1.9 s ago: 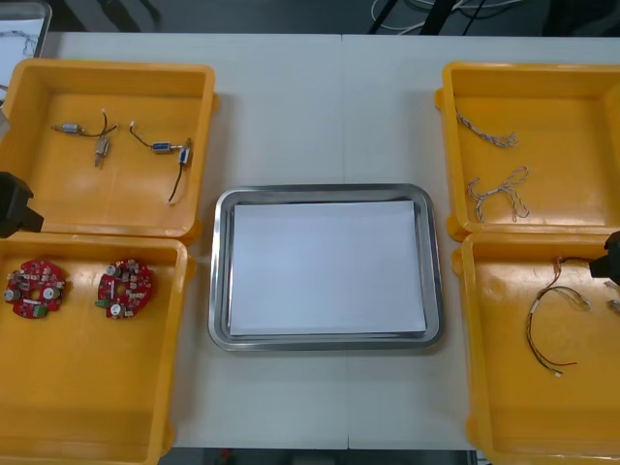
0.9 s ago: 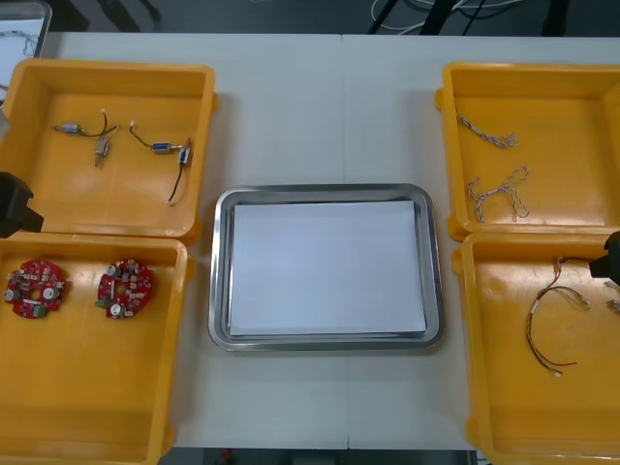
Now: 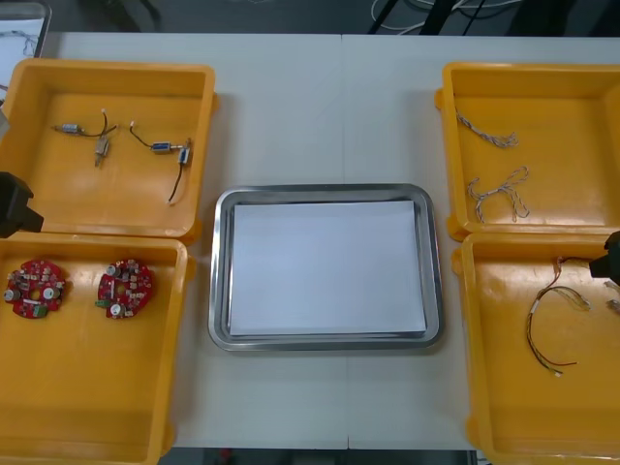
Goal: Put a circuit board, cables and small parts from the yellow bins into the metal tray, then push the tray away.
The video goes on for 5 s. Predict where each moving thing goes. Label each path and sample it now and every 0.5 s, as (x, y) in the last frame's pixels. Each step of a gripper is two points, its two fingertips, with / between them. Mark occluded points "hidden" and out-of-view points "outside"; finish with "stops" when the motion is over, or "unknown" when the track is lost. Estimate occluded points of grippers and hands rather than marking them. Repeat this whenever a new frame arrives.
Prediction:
robot's left gripper: (37, 227)/outside (37, 227)/outside (37, 227)/outside (37, 227)/outside (37, 227)/outside (50, 241)/(13, 239) (45, 278)/(9, 277) (33, 287)/outside (54, 295)/(23, 289) (63, 302)/(34, 294) (66, 308)/(37, 300)
robot's right gripper: (591, 271)/outside (591, 271)/outside (591, 271)/outside (591, 271)/outside (591, 273)/outside (586, 274)/outside (584, 276)/outside (560, 283)/(596, 293) (547, 294)/(579, 309) (537, 296)/(566, 315) (534, 301)/(562, 320)

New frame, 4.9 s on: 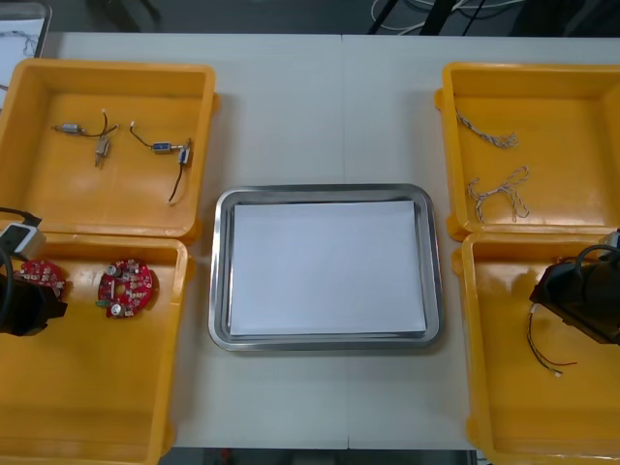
red round circuit board: (35, 289) (35, 289) (35, 289) (35, 288) (36, 288) (36, 288) (41, 287) (45, 287) (43, 297) (56, 284) (72, 264)
multicoloured wire harness: (552, 327) (552, 327) (552, 327) (552, 327) (552, 327) (552, 327) (552, 327) (551, 327) (551, 326) (567, 322) (587, 316)
robot's left gripper: (65, 308)/(36, 301) (68, 313)/(40, 305) (67, 313)/(39, 305) (64, 313)/(35, 304) (64, 314)/(35, 305) (63, 314)/(35, 305) (50, 310)/(48, 309) (50, 310)/(48, 309) (48, 322)/(46, 321) (33, 307)/(31, 307) (40, 297)/(37, 296)
robot's right gripper: (533, 299)/(562, 318) (528, 303)/(556, 322) (526, 304)/(553, 323) (519, 305)/(547, 323) (517, 307)/(545, 324) (518, 305)/(546, 323) (518, 303)/(545, 321) (516, 300)/(543, 318) (516, 300)/(543, 318) (531, 311)/(532, 312) (556, 307)/(557, 308)

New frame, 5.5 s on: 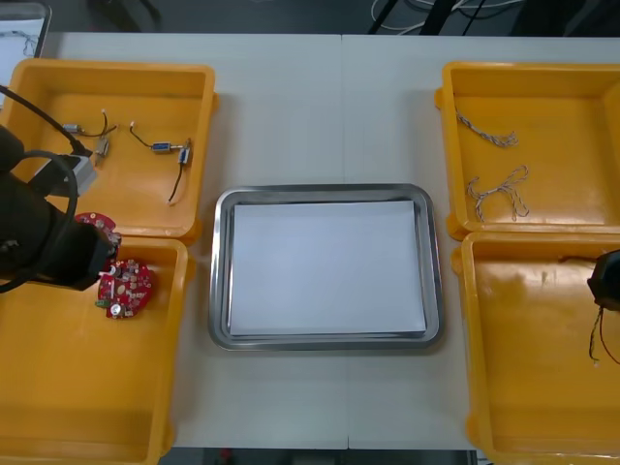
red round circuit board: (88, 245) (168, 254) hidden hidden hidden hidden hidden (267, 304) stops
multicoloured wire harness: (606, 310) (610, 289) (613, 274) (589, 265) (528, 259) (458, 261) (420, 266) (402, 274) (382, 290) (369, 288) (368, 290)
robot's left gripper: (91, 273)/(88, 273) (172, 266)/(169, 266) (239, 290)/(236, 289) (276, 313)/(273, 313) (282, 326)/(279, 326) (292, 327)/(269, 325) (298, 324)/(265, 322) (259, 286)/(224, 289) (189, 229)/(154, 232) (148, 189)/(114, 194) (122, 169)/(88, 174)
robot's right gripper: (599, 302)/(600, 302) (610, 284)/(611, 284) (607, 268)/(607, 268) (593, 263)/(594, 263) (521, 266)/(522, 265) (455, 268)/(455, 268) (416, 273)/(417, 272) (416, 277)/(417, 276) (396, 294)/(396, 293) (378, 294)/(378, 293) (378, 291)/(378, 290)

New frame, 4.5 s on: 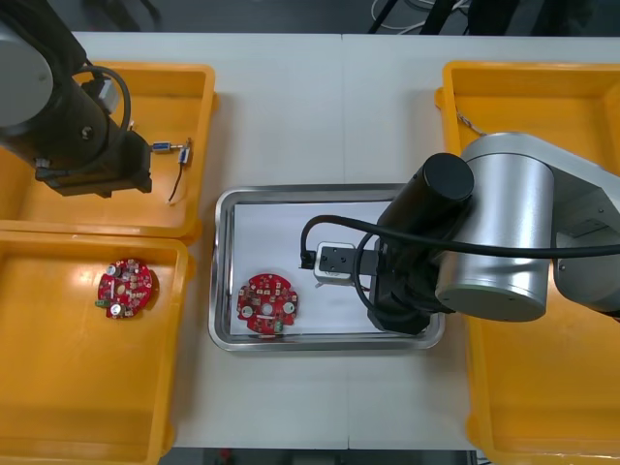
robot's left gripper: (148, 189)/(114, 194) (122, 169)/(88, 174) (116, 142)/(83, 149) (110, 135)/(77, 137) (117, 133)/(87, 136) (118, 136)/(88, 140) (121, 144)/(93, 145) (119, 151)/(90, 153) (113, 150)/(102, 151) (117, 154)/(109, 155) (103, 159)/(95, 159)
robot's right gripper: (378, 294)/(378, 293) (378, 291)/(378, 290) (369, 301)/(369, 300) (370, 307)/(371, 307) (371, 320)/(373, 289) (382, 295)/(387, 262) (397, 242)/(407, 205) (470, 198)/(490, 166) (533, 162)/(562, 134) (598, 144)/outside (604, 163)/outside

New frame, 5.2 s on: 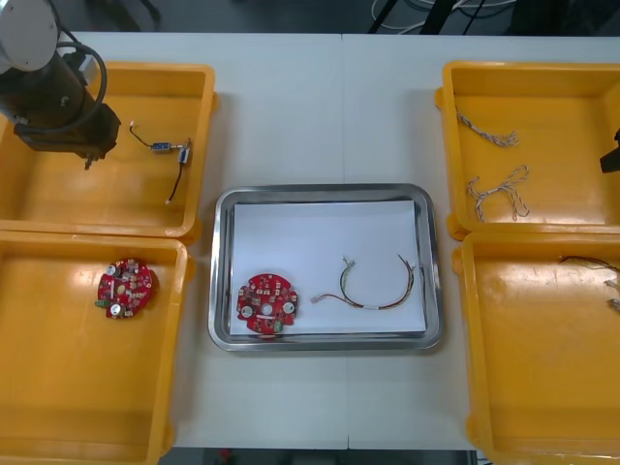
small silver solenoid with lead: (96, 147) (97, 133) (91, 123) (118, 124) (144, 125) (201, 161) (243, 208) hidden hidden hidden hidden
white twisted cable: (499, 194) (499, 194) (499, 194) (499, 194) (499, 194) (499, 194) (499, 194) (499, 194) (500, 195) (512, 192) (526, 189)
robot's left gripper: (102, 157)/(92, 157) (103, 141)/(93, 140) (96, 131)/(86, 130) (95, 131)/(85, 130) (134, 124)/(124, 125) (208, 167)/(198, 167) (256, 218)/(247, 218) (266, 236)/(257, 236) (266, 240)/(257, 240) (264, 250)/(256, 250) (271, 248)/(250, 248)
robot's right gripper: (603, 168)/outside (576, 169)/(611, 168) (560, 158)/(593, 163) (536, 153)/(568, 163) (520, 159)/(548, 173) (518, 162)/(545, 176) (510, 171)/(534, 187) (503, 171)/(523, 184) (512, 178)/(512, 178) (527, 170)/(527, 170) (555, 161)/(555, 162)

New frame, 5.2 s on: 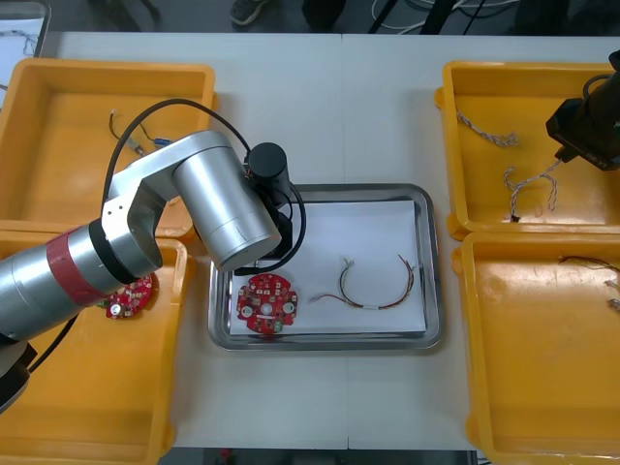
white twisted cable: (533, 188) (540, 184) stops
robot's left gripper: (275, 246)/(245, 247) (271, 226)/(241, 229) (226, 183)/(193, 192) (157, 156)/(124, 171) (141, 138)/(112, 157) (128, 128)/(102, 149) (116, 123)/(91, 142) (119, 128)/(95, 146) (136, 141)/(112, 157) (142, 145)/(119, 161) (136, 152)/(130, 156)
robot's right gripper: (559, 160)/(559, 160) (564, 153)/(565, 154) (567, 152)/(573, 155) (561, 147)/(589, 162) (562, 135)/(589, 152) (562, 136)/(586, 157) (549, 154)/(570, 175) (538, 159)/(557, 180) (527, 164)/(545, 186) (525, 171)/(542, 193) (533, 180)/(534, 180)

